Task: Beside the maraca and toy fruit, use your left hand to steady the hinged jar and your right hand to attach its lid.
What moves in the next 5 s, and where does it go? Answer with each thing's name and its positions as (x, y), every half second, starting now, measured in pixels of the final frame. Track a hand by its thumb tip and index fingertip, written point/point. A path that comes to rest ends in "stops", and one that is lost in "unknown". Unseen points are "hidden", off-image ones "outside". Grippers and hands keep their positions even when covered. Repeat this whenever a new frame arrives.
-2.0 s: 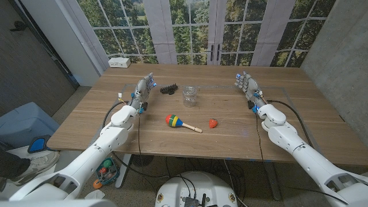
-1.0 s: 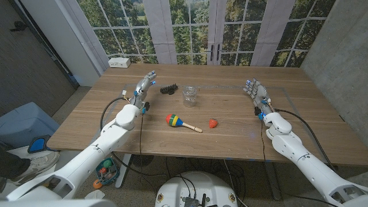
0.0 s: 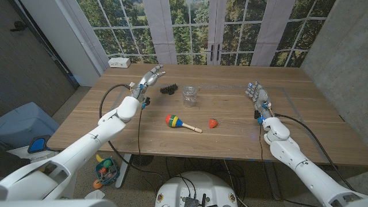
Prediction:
left robot hand: (165, 72)/(162, 66) (171, 74)/(167, 65) (174, 77)/(171, 65) (175, 81)/(174, 66) (178, 84)/(178, 67) (179, 88)/(182, 69) (179, 93)/(186, 72) (177, 98)/(187, 78) (176, 102)/(187, 83) (177, 105)/(189, 87) (178, 107)/(192, 89)
right robot hand: (246, 92)/(250, 84) (247, 93)/(251, 85) (248, 94)/(252, 86) (248, 95)/(253, 87) (250, 97)/(255, 89) (251, 98)/(256, 91) (252, 99)/(258, 92) stops

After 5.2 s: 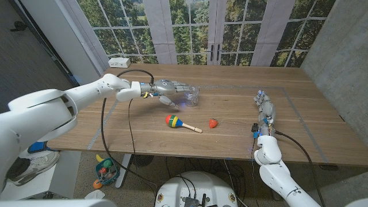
right robot hand: (254, 98)/(259, 91) (249, 97)/(251, 89) (240, 91)/(240, 86) (233, 91)/(233, 85) (226, 92)/(227, 86) (220, 93)/(221, 87) (214, 94)/(215, 89) (209, 97)/(210, 92) (206, 99)/(205, 95) (204, 102)/(202, 98) (202, 103)/(200, 100)

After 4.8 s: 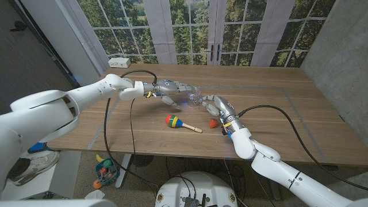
left robot hand: (179, 108)/(195, 90) (180, 108)/(195, 90) (180, 108)/(195, 90) (180, 108)/(196, 90) (181, 109)/(196, 90) (181, 109)/(196, 90) (181, 108)/(196, 90) (181, 108)/(196, 89) (181, 107)/(196, 88) (183, 104)/(196, 84) (184, 101)/(195, 81)
right robot hand: (202, 102)/(200, 99) (200, 103)/(201, 100) (199, 104)/(199, 101) (198, 105)/(198, 103) (197, 106)/(196, 105) (194, 105)/(191, 103) (195, 103)/(196, 101) (199, 101)/(200, 99) (203, 98)/(204, 96) (205, 97)/(205, 95) (207, 96)/(207, 94)

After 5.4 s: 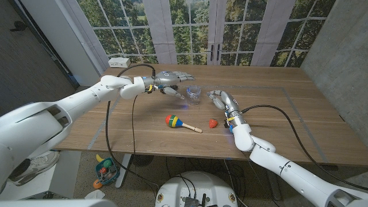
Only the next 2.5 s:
left robot hand: (185, 98)/(194, 78) (184, 93)/(190, 74) (184, 87)/(186, 70) (183, 81)/(182, 66) (179, 76)/(179, 66) (175, 75)/(175, 67)
right robot hand: (209, 95)/(208, 93) (213, 93)/(211, 90) (216, 91)/(214, 87) (220, 88)/(217, 85) (223, 90)/(222, 82) (225, 89)/(227, 81)

